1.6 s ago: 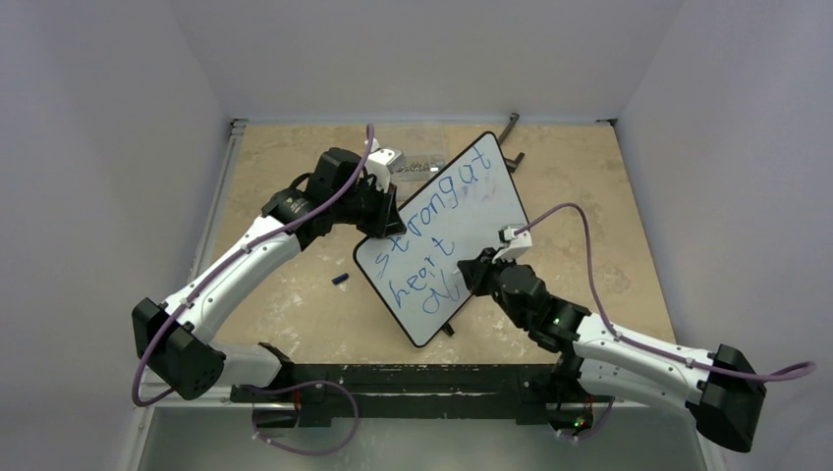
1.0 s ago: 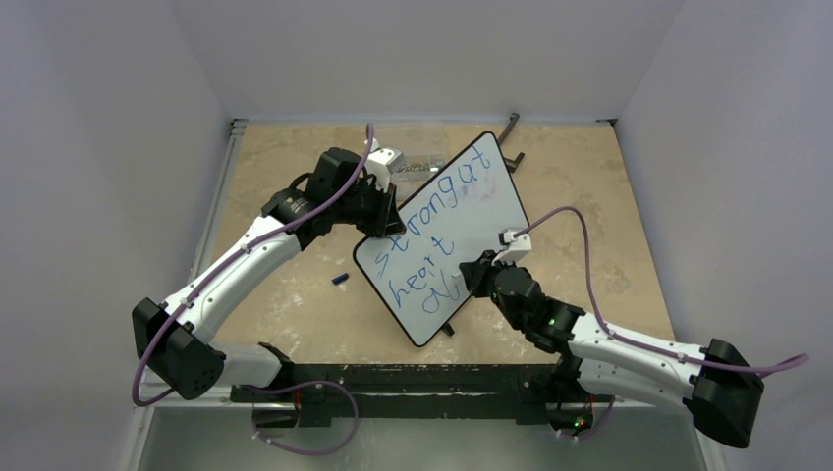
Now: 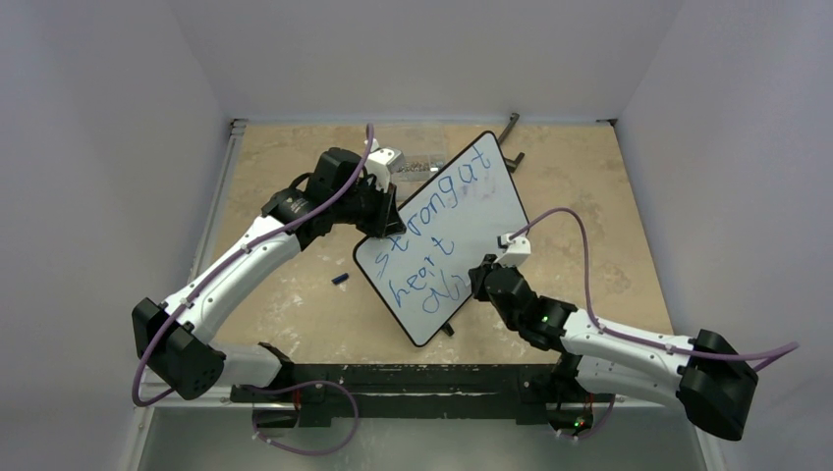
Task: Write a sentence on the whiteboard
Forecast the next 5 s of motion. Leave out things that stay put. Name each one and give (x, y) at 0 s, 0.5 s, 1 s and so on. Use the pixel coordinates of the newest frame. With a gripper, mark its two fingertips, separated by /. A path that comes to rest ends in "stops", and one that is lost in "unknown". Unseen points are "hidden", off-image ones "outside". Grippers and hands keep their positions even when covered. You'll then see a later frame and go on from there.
robot's right gripper: (471, 270)/(475, 270) (467, 258)/(471, 258) (468, 256)/(471, 256) (475, 264)/(478, 264) (471, 252)/(474, 253) (472, 252)/(475, 252) (475, 258)/(479, 259) (475, 261)/(478, 261) (468, 259)/(471, 259) (460, 253)/(463, 253) (472, 246)/(475, 246)

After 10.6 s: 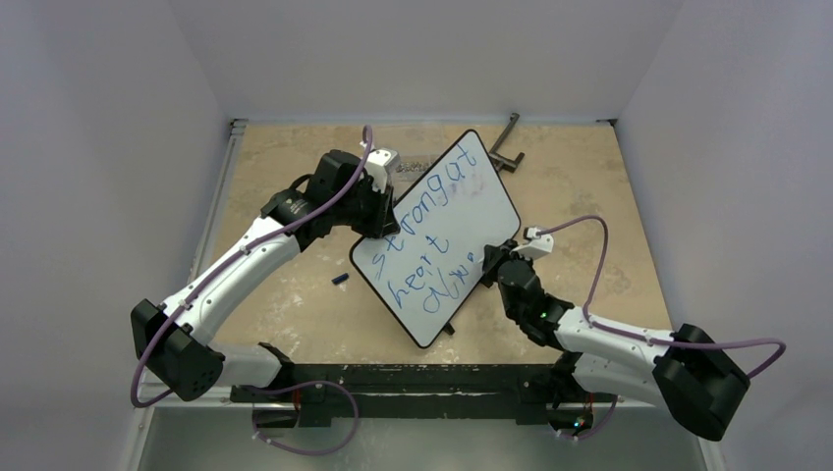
white marker: (500, 255) (502, 242) (495, 241) (498, 244) (496, 241) (494, 234) (499, 243) (501, 249) (497, 246) (504, 242) (515, 228)
robot's right gripper: (488, 246)/(491, 247) (490, 231)/(493, 231) (483, 229)/(486, 230) (486, 232)/(489, 233) (487, 228)/(490, 230) (485, 219)/(488, 220) (492, 233)/(495, 234) (493, 239)/(496, 240) (484, 236)/(486, 237) (495, 230)/(498, 231) (512, 216)/(515, 218)

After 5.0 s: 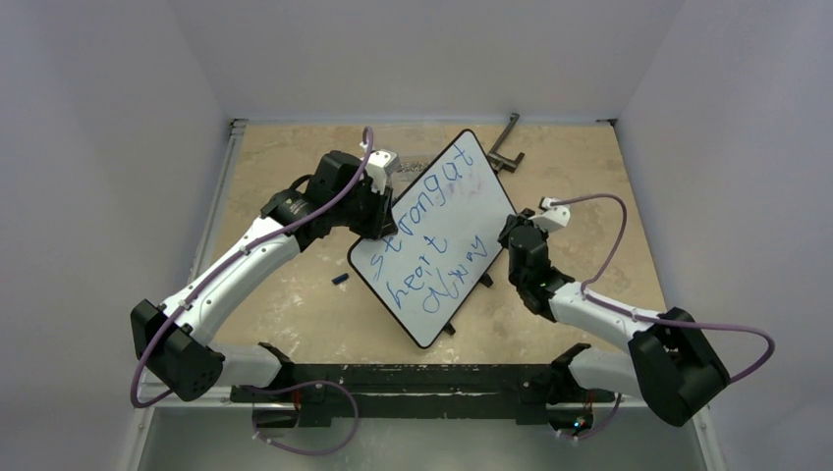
robot's left gripper: (387, 225)/(393, 228) (387, 225)/(393, 228) (387, 225)/(393, 228) (386, 225)/(392, 228) (386, 225)/(392, 228) (386, 226)/(392, 228) (386, 226)/(392, 228) (386, 226)/(392, 228) (386, 226)/(392, 229) (385, 228)/(390, 231) (374, 241)/(380, 244)
robot's right gripper: (512, 215)/(514, 217) (505, 208)/(508, 210) (499, 205)/(502, 207) (494, 209)/(497, 210) (495, 214)/(498, 215) (501, 217)/(504, 218) (501, 219)/(504, 220) (499, 224)/(502, 225) (494, 222)/(497, 223) (510, 217)/(513, 218) (513, 222)/(516, 223)

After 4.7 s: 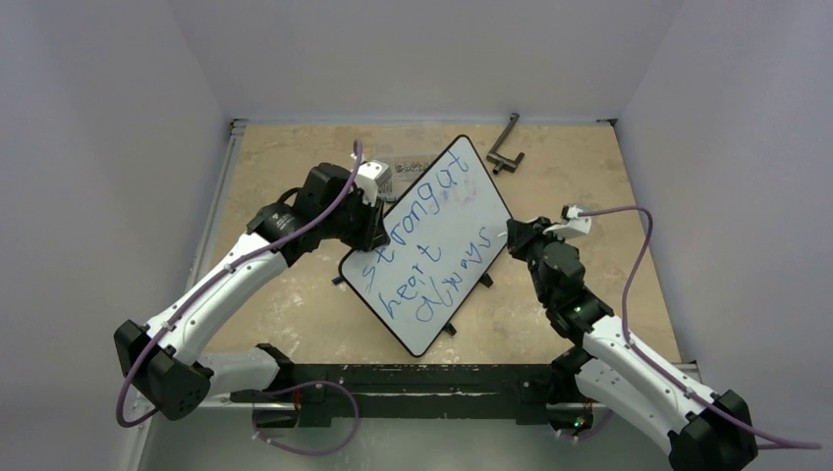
robot's left gripper: (379, 235)/(385, 238) (375, 243)/(381, 245) (378, 242)/(384, 244) (371, 250)/(378, 252) (363, 257)/(375, 260) (359, 260)/(374, 264) (354, 264)/(375, 270) (351, 255)/(376, 263) (302, 244)/(327, 249) (309, 265)/(330, 269) (327, 266)/(342, 274)

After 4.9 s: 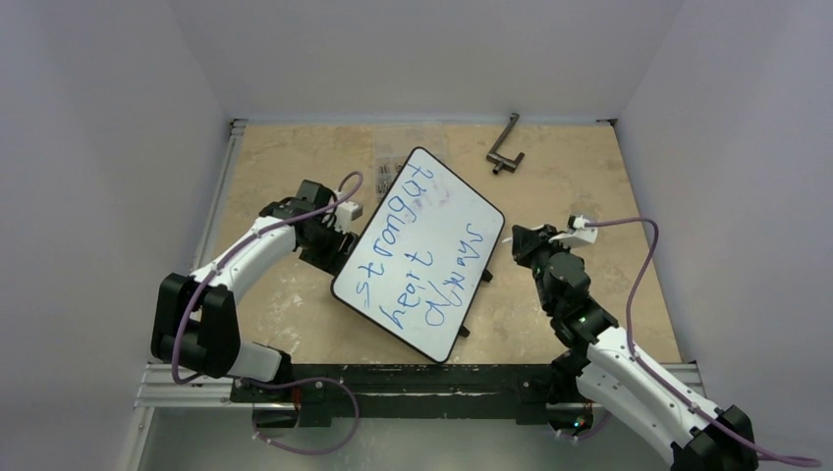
white marker: (530, 237) (530, 237) (531, 238) (533, 238) (537, 239) (536, 238) (531, 233) (501, 219) (473, 213) (455, 211) (436, 211)
blue marker cap: hidden hidden hidden hidden hidden hidden hidden hidden hidden (371, 235) (394, 244)
robot's left gripper: (327, 267)/(343, 275) (329, 271)/(341, 279) (331, 271)/(340, 278) (334, 274)/(343, 279) (342, 278)/(354, 282) (349, 281)/(352, 281) (344, 265)/(346, 265) (317, 244)/(319, 244) (320, 224)/(322, 225) (378, 244)/(378, 246) (394, 244)/(394, 246)
robot's right gripper: (516, 226)/(519, 227) (517, 225)/(520, 226) (518, 226)/(521, 227) (521, 226)/(523, 227) (524, 228)/(527, 229) (525, 230)/(528, 231) (519, 224)/(522, 224) (484, 213)/(487, 212) (454, 209)/(456, 207) (439, 211)/(441, 209) (414, 211)/(415, 209)

